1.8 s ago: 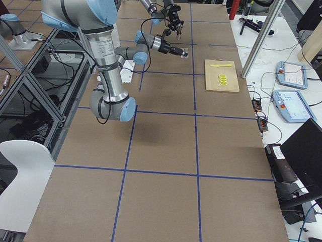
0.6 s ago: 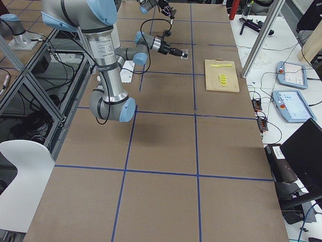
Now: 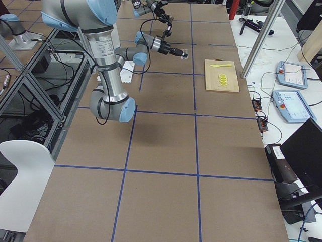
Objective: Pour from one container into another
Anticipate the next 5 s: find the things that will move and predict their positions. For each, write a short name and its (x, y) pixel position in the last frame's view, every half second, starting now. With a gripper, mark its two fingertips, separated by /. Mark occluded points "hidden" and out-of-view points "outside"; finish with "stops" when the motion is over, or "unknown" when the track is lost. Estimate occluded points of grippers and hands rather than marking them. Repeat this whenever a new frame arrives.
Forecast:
steel jigger: (170, 23) (170, 24) (171, 26) (171, 27) (170, 30) (170, 32) (169, 34) (168, 34) stops
robot's left gripper: (170, 27)/(168, 28) (171, 26)/(170, 27) (171, 28)/(170, 29) (171, 29)/(171, 30) (171, 31)/(170, 32) (170, 33)/(169, 34) (170, 35)/(169, 37) (168, 37)/(168, 38) stops

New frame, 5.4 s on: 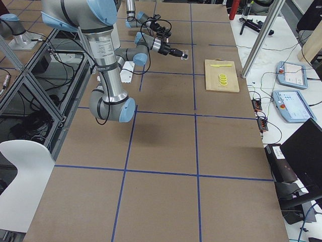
robot's left gripper: (168, 38)/(167, 39) (168, 38)/(167, 39) (168, 38)/(167, 39) (168, 38)/(167, 39) (168, 38)/(167, 39) (168, 38)/(167, 39) (168, 38)/(166, 39) (168, 35)/(164, 40) (169, 34)/(164, 39) (169, 29)/(164, 33) (169, 28)/(164, 31)

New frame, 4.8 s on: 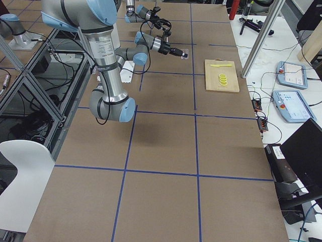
small clear glass cup: (185, 54) (185, 54) (185, 54) (185, 54) (185, 54) (184, 55) (184, 55) (184, 56) (182, 69) (179, 82) (177, 92)
robot's left gripper: (169, 28)/(164, 32) (169, 26)/(164, 29) (173, 21)/(168, 25) (183, 12)/(177, 18) outside/(185, 6) outside outside outside stops
robot's right gripper: (185, 57)/(187, 56) (185, 57)/(187, 56) (185, 57)/(187, 57) (185, 57)/(187, 57) (185, 58)/(187, 57) (185, 58)/(187, 58) (185, 58)/(187, 58) (185, 58)/(187, 58) (183, 66)/(185, 68) (181, 82)/(182, 86) (180, 93)/(180, 98)

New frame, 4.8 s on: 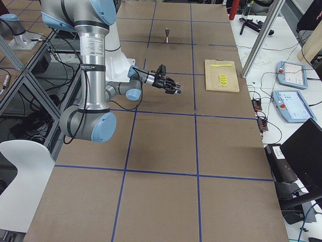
small clear glass cup: (178, 89) (175, 96) (173, 102) (170, 108) (169, 110) (169, 112) (168, 113) stops
robot's right gripper: (180, 87)/(181, 92) (180, 98)/(179, 103) (176, 103)/(175, 108) (173, 108)/(172, 113) (172, 110)/(171, 116) (171, 112)/(170, 118) (170, 109)/(169, 119) (170, 108)/(169, 118) (170, 108)/(168, 118) stops

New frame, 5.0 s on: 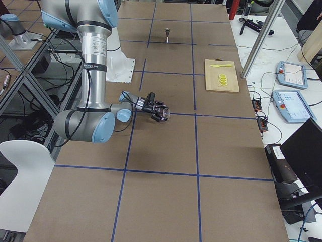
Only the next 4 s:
robot's right gripper: (168, 110)/(167, 120) (169, 109)/(167, 119) (169, 102)/(168, 112) (176, 100)/(175, 109) (185, 112)/(187, 122) (186, 132)/(191, 145) (173, 152)/(177, 168) (156, 162)/(156, 179) (155, 160)/(156, 178)

